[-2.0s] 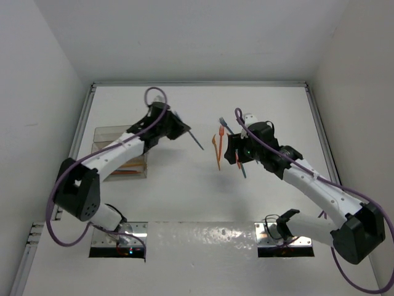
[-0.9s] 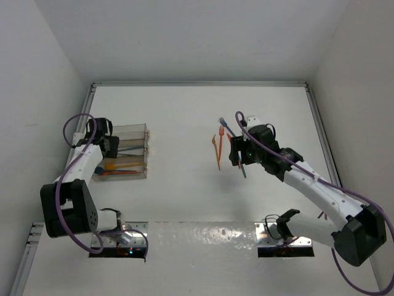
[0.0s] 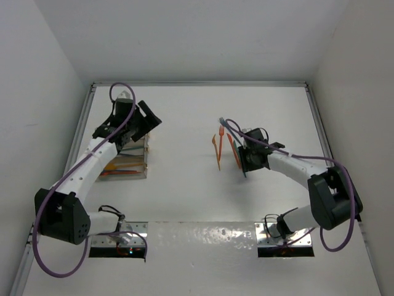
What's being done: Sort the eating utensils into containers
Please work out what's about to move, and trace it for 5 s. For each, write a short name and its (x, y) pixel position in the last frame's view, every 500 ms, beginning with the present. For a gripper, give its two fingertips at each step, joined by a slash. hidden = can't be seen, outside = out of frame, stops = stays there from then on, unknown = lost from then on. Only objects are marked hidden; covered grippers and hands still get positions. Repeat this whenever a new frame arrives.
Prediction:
teal plastic knife: (240, 160) (239, 158) (235, 146) (228, 139) (220, 140) (202, 138) (128, 138) (126, 145) (124, 151) stops
red-orange plastic knife: (234, 151) (228, 152) (224, 152) stops
robot's left gripper: (146, 131)/(160, 121) (152, 132)/(166, 125) (168, 132)/(183, 127) (205, 139)/(219, 136) (222, 134)/(227, 132) (203, 127)/(205, 127) (121, 137)/(122, 135) (114, 148)/(114, 145) (116, 149)/(117, 140) (132, 138)/(142, 124) (137, 137)/(154, 127)
robot's right gripper: (243, 169)/(250, 167) (242, 172)/(245, 171) (246, 166)/(247, 165) (231, 152)/(232, 152) (227, 154)/(227, 153) (224, 154)/(235, 150) (227, 154)/(240, 150) (228, 157)/(242, 153) (229, 159)/(242, 155) (226, 161)/(237, 160) (224, 158)/(232, 158)

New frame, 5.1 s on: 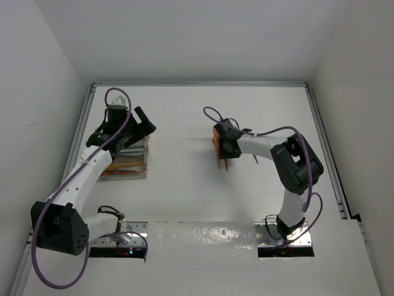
red-orange plastic knife: (225, 152) (226, 146) (224, 142) (220, 144) (200, 143) (129, 136) (123, 147) (122, 152) stops
robot's left gripper: (138, 137)/(155, 127) (162, 136)/(179, 131) (198, 139)/(214, 136) (219, 139)/(225, 137) (201, 132)/(202, 131) (114, 135)/(114, 134) (114, 145)/(115, 142) (113, 156)/(118, 139) (124, 134)/(137, 121) (139, 138)/(155, 130) (155, 142)/(170, 136)
robot's right gripper: (225, 157)/(230, 157) (233, 160)/(233, 160) (226, 148)/(227, 147) (225, 152)/(225, 152) (221, 154)/(232, 149) (221, 155)/(233, 150) (221, 156)/(233, 151) (223, 158)/(235, 154) (221, 159)/(229, 157) (215, 162)/(220, 161) (214, 161)/(214, 161)

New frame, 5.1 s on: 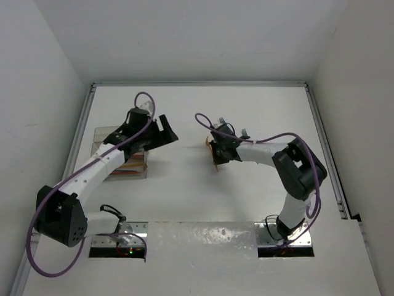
yellow-orange plastic fork: (212, 154) (208, 149) (206, 146) (196, 140) (142, 129) (125, 130) (126, 134) (126, 134) hidden hidden (126, 134)
red-orange plastic fork: hidden hidden (217, 141) (217, 141) (217, 141) (217, 141) (217, 141) (217, 141) (217, 141) (217, 150) (208, 151)
robot's left gripper: (161, 143)/(177, 138) (191, 145)/(206, 141) (201, 143)/(208, 140) (203, 141)/(205, 140) (128, 120)/(129, 118) (119, 132)/(119, 130) (120, 136)/(120, 128) (120, 131)/(124, 115) (145, 128)/(162, 118) (160, 140)/(175, 134) (183, 143)/(195, 139)
robot's right gripper: (215, 162)/(215, 162) (210, 153)/(210, 153) (210, 155)/(211, 155) (207, 157)/(215, 153) (214, 158)/(228, 153) (217, 159)/(231, 154) (219, 156)/(233, 152) (218, 146)/(228, 144) (216, 141)/(223, 140) (217, 148)/(218, 148) (208, 149)/(208, 149)

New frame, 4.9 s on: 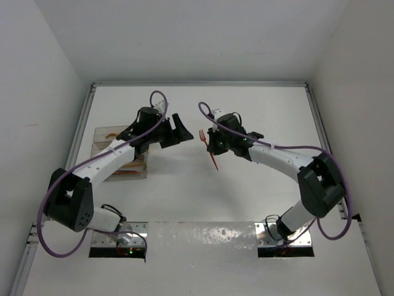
red-orange plastic fork: (209, 150) (208, 154) (206, 152) (167, 129) (128, 126) (126, 135) (127, 140) (126, 141) hidden hidden (126, 141)
teal plastic fork: hidden hidden hidden hidden hidden (251, 146) (251, 146) (251, 146) (249, 146) (239, 138) (229, 140)
robot's left gripper: (180, 141)/(193, 137) (194, 142)/(203, 139) (200, 141)/(201, 140) (160, 118)/(161, 117) (108, 124)/(109, 123) (110, 128)/(113, 125) (112, 129)/(115, 124) (149, 129)/(162, 121) (161, 135)/(176, 130) (179, 135)/(193, 132) (204, 128)/(213, 127)
robot's right gripper: (209, 148)/(209, 148) (205, 153)/(205, 153) (205, 153)/(207, 153) (206, 153)/(220, 147) (214, 154)/(228, 148) (223, 151)/(237, 146) (241, 148)/(254, 146) (248, 152)/(256, 151) (250, 145)/(251, 145) (249, 136)/(249, 136) (226, 141)/(227, 141)

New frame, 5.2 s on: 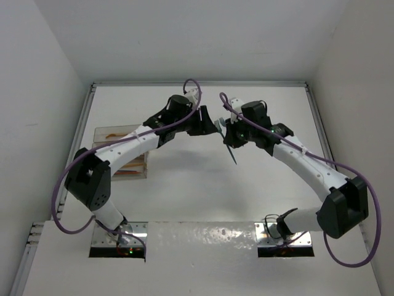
teal plastic fork: (226, 142) (225, 146) (206, 131) (121, 121) (123, 133) (125, 144) (125, 145) (125, 145) hidden hidden hidden
blue plastic fork: (231, 131) (231, 131) (231, 131) (231, 131) (231, 131) (231, 131) (231, 131) (226, 143) (212, 150) (206, 151) (198, 146)
robot's left gripper: (209, 130)/(217, 130) (219, 129)/(221, 129) (196, 120)/(198, 120) (104, 117)/(105, 116) (106, 131)/(107, 129) (105, 138)/(115, 123) (133, 125)/(149, 116) (158, 135)/(174, 129) (180, 136)/(194, 133) (193, 133)/(201, 131) (198, 135)/(199, 135)
robot's right gripper: (225, 141)/(225, 140) (224, 144)/(224, 144) (220, 147)/(233, 141) (223, 146)/(237, 140) (227, 144)/(241, 139) (236, 139)/(249, 135) (228, 136)/(238, 132) (227, 140)/(227, 140) (212, 148)/(212, 148) (205, 149)/(205, 149) (205, 149)/(205, 149)

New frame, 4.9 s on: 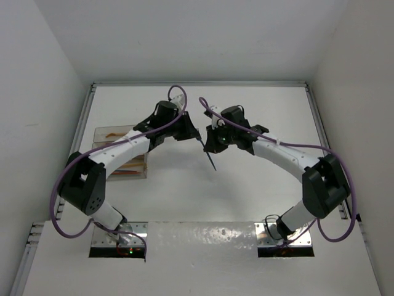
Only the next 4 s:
blue plastic fork: (205, 150) (165, 127) (124, 121) (123, 131) (124, 135) stops
robot's left gripper: (198, 135)/(200, 135) (186, 125)/(187, 125) (103, 120)/(104, 119) (108, 131)/(109, 129) (118, 124)/(132, 112) (120, 139)/(142, 132) (113, 147)/(136, 142) (120, 151)/(141, 147) (120, 151)/(141, 146)
robot's right gripper: (205, 149)/(205, 149) (202, 151)/(216, 145) (216, 150)/(232, 143) (221, 157)/(237, 150) (230, 151)/(252, 145) (255, 150)/(280, 149) (264, 160)/(289, 161) (265, 164)/(290, 165) (265, 164)/(290, 165)

